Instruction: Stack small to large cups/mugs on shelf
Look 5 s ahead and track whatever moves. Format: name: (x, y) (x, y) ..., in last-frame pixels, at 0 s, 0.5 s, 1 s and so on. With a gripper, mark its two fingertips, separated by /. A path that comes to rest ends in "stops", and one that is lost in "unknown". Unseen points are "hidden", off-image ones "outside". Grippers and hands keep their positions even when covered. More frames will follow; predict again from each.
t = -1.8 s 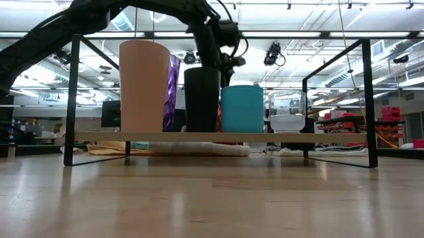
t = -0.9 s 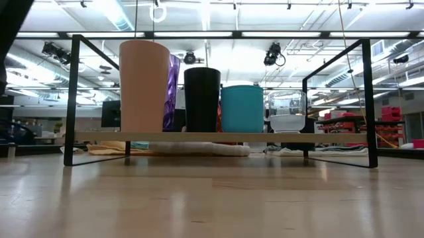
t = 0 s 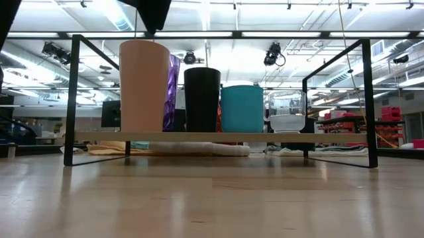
tall peach cup: (144, 87) (144, 87) (144, 87) (144, 87) (144, 87) (146, 87) (135, 77) (120, 69) (111, 82) (114, 98) (114, 98)
robot's left gripper: (150, 31)/(156, 28) (153, 37)/(160, 33) (153, 42)/(165, 34) (157, 51)/(169, 45) (157, 62)/(167, 58) (160, 61)/(163, 60) (145, 45)/(145, 45) (141, 16)/(141, 16) (134, 29)/(135, 29) (143, 30)/(151, 24) (136, 24)/(155, 7)

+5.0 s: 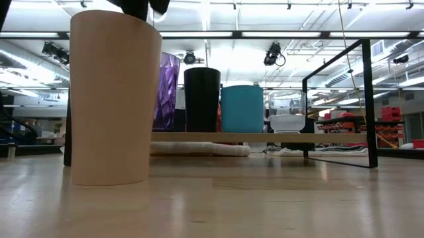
clear glass mug: (256, 139) (256, 139) (256, 139) (256, 139) (256, 139) (256, 139) (255, 139) (253, 138) (257, 125) (264, 101) (273, 67)
robot's left gripper: (136, 24)/(155, 7) (173, 2)/outside outside outside outside stops
robot's right gripper: outside outside (271, 21)/(270, 28) (242, 71)/(244, 76) (251, 86)/(254, 89) (257, 112)/(263, 115) (255, 130)/(261, 133) (254, 131)/(256, 132) (257, 125)/(257, 125) (269, 90)/(269, 90) (274, 49)/(274, 49)

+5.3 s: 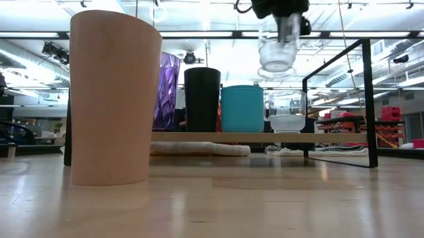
clear glass mug: (278, 46) (297, 65) (300, 77) (298, 79) (296, 79) (303, 86) (317, 96) (314, 99) (311, 103) stops
robot's right gripper: (282, 48)/(282, 48) (297, 65)/(297, 65) (301, 77)/(301, 77) (300, 78)/(300, 78) (298, 78)/(298, 78) (296, 77)/(296, 77) (303, 90)/(303, 90) (300, 97)/(300, 97) (299, 96)/(298, 97) (297, 83)/(296, 86) (277, 44)/(277, 48)

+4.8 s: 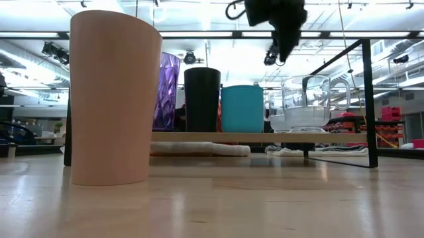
dark navy enamel mug: (296, 134) (296, 134) (296, 134) (296, 134) (296, 134) (296, 134) (296, 134) (297, 134) (297, 134) (289, 117) (263, 73)
robot's right gripper: (283, 59)/(283, 63) (277, 44)/(277, 48) (267, 64)/(269, 66) (258, 65)/(260, 68) (260, 68)/(262, 70) (286, 100)/(291, 101) (296, 106)/(303, 107) (310, 127)/(318, 127) (308, 128)/(309, 128) (293, 109)/(294, 109) (273, 67)/(273, 67)

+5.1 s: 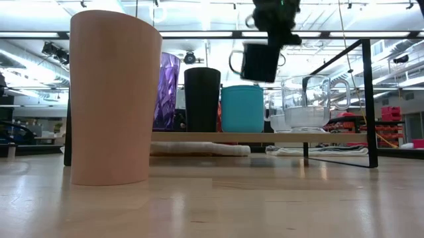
dark navy enamel mug: (257, 63) (249, 48) (241, 33) (238, 51) (234, 69) (234, 67) (228, 66) (230, 77) (236, 89) (238, 94) (238, 94)
robot's right gripper: (269, 57)/(270, 58) (265, 11)/(266, 12) (255, 36)/(256, 38) (248, 57)/(249, 58) (247, 64)/(248, 65) (249, 64)/(250, 65) (244, 62)/(245, 63) (244, 72)/(245, 73) (254, 87)/(254, 88) stops

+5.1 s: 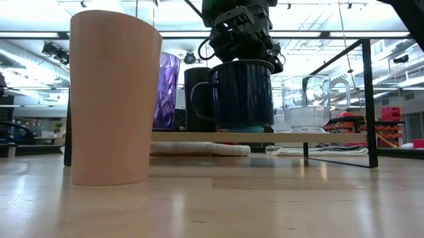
robot's left gripper: outside outside outside outside outside outside (192, 3)/(196, 1) (216, 60)/(220, 57) (223, 84)/(228, 80) (206, 108)/(216, 104) (211, 111)/(221, 106)
robot's right gripper: (252, 88)/(254, 90) (252, 88)/(254, 90) (251, 86)/(255, 91) (255, 71)/(260, 77) (251, 31)/(256, 38) (266, 1)/(268, 10) outside/(272, 8) outside/(280, 3) stops

